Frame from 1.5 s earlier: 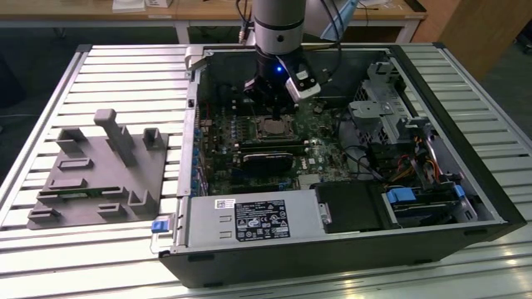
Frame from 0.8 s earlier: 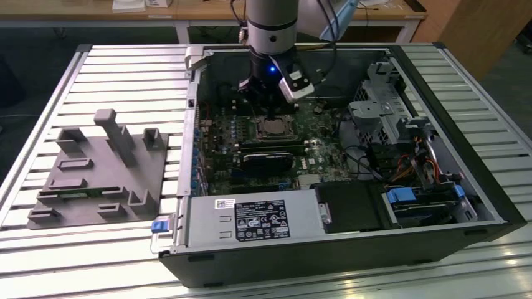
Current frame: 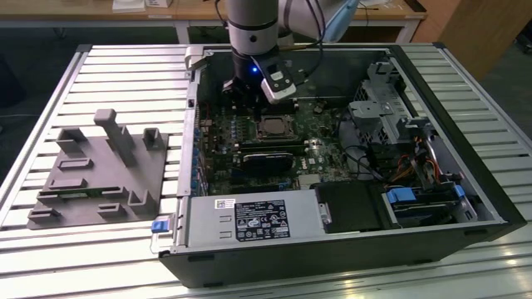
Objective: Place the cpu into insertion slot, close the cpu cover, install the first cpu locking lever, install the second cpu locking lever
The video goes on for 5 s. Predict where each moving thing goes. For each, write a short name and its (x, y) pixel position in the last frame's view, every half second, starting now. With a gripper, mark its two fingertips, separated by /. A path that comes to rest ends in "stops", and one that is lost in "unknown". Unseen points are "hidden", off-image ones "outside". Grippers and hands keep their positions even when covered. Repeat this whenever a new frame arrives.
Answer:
gripper: (260, 122)/(260, 122) (253, 122)/(253, 122) (250, 122)/(249, 122) (248, 118)/(247, 118) (246, 116)/(246, 116) (244, 113)/(244, 113) (243, 110)/(243, 110) (242, 107)/(242, 107) stops

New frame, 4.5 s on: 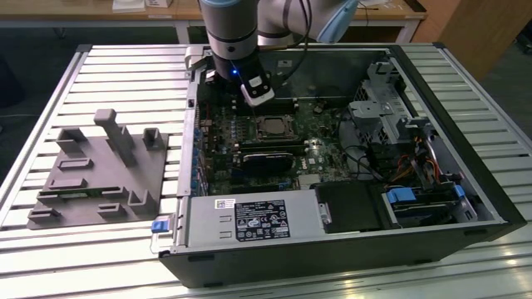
metal cpu locking lever: (249, 107) (251, 106) (258, 107) (269, 110) stops
gripper: (243, 105)/(242, 105) (245, 104)/(245, 104) (252, 104)/(251, 104) (258, 104)/(258, 104) (265, 104)/(264, 104) (268, 104)/(268, 104) (269, 106)/(269, 106) (272, 108)/(272, 108) stops

